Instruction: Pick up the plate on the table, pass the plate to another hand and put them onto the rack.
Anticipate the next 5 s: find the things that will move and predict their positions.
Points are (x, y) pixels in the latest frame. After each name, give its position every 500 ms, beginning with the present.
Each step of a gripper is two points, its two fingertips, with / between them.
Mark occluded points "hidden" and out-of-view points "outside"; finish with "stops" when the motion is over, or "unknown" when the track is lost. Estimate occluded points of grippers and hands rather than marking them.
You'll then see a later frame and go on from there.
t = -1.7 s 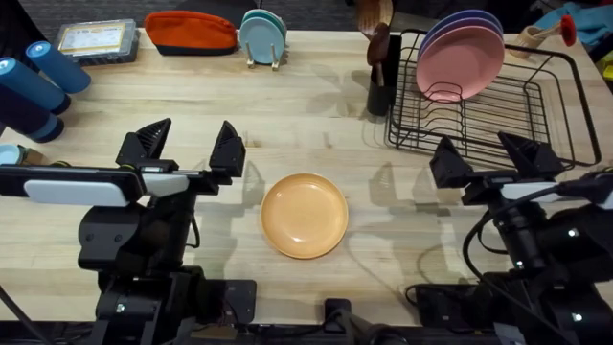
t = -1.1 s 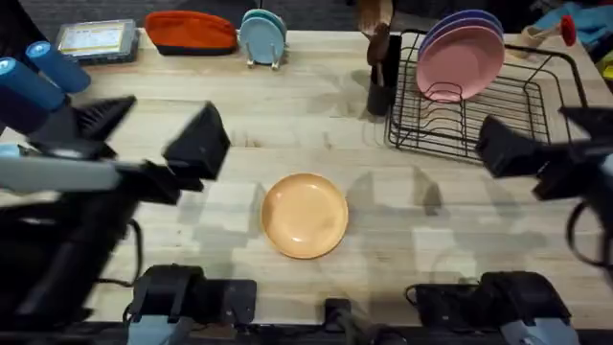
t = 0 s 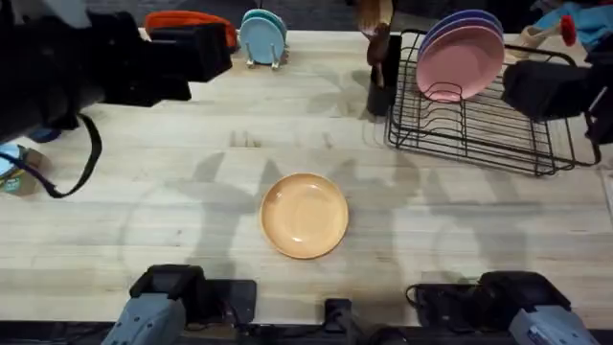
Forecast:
orange plate: (305, 216) (305, 216) (305, 216) (305, 216) (305, 216) (305, 216) (305, 216) (305, 216) (304, 216) (308, 205) (317, 186)
robot's left gripper: (142, 37)/(212, 38) (144, 44)/(213, 45) (167, 98)/(228, 98) (208, 133)/(258, 135) (262, 161)/(304, 177) (263, 172)/(301, 188) (262, 178)/(300, 193) (261, 183)/(297, 198) (271, 187)/(284, 192) (281, 188)/(281, 188) (289, 156)/(289, 156)

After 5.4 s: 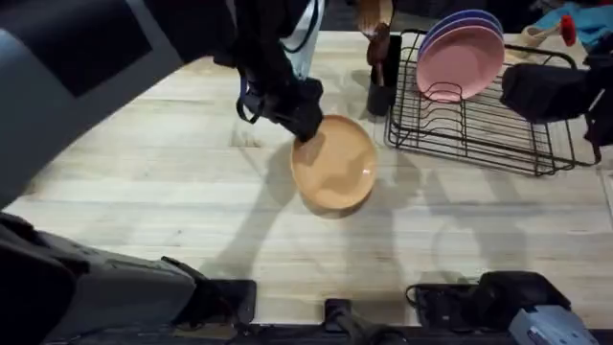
orange plate: (334, 162) (361, 157) (387, 151) (387, 151) (387, 152) (387, 152) (386, 151) (384, 147) (390, 133) (431, 88) (504, 51)
robot's left gripper: (304, 133)/(304, 133) (352, 117)/(352, 117) (353, 117)/(353, 117) (353, 117)/(353, 117) (353, 117)/(353, 117) (353, 117)/(353, 117) (353, 117)/(353, 117) (334, 113)/(377, 121) (316, 93)/(360, 97) (255, 38)/(307, 35) (246, 40)/(298, 36)
robot's right gripper: (516, 60)/(594, 51) (506, 80)/(575, 78) (464, 125)/(509, 135) (462, 126)/(505, 137) (452, 125)/(494, 138) (409, 144)/(449, 156) (428, 150)/(428, 150) (428, 147)/(428, 147) (428, 144)/(428, 145) (479, 85)/(480, 85) (580, 26)/(580, 26)

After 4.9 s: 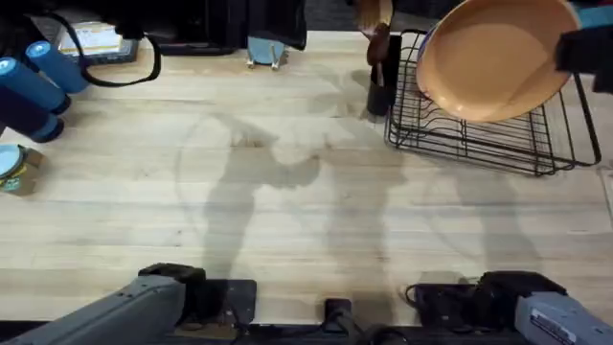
orange plate: (499, 55) (522, 35) (534, 45) (521, 49) (501, 52) (482, 54) (470, 65) (460, 75) stops
robot's right gripper: (567, 40)/(567, 40) outside (595, 5)/(595, 5) (552, 13)/(552, 13) (531, 15)/(531, 15) (516, 17)/(516, 17) (501, 41)/(501, 40) (491, 51)/(491, 51) (470, 78)/(503, 38) (469, 77)/(504, 38) (478, 67)/(531, 33)

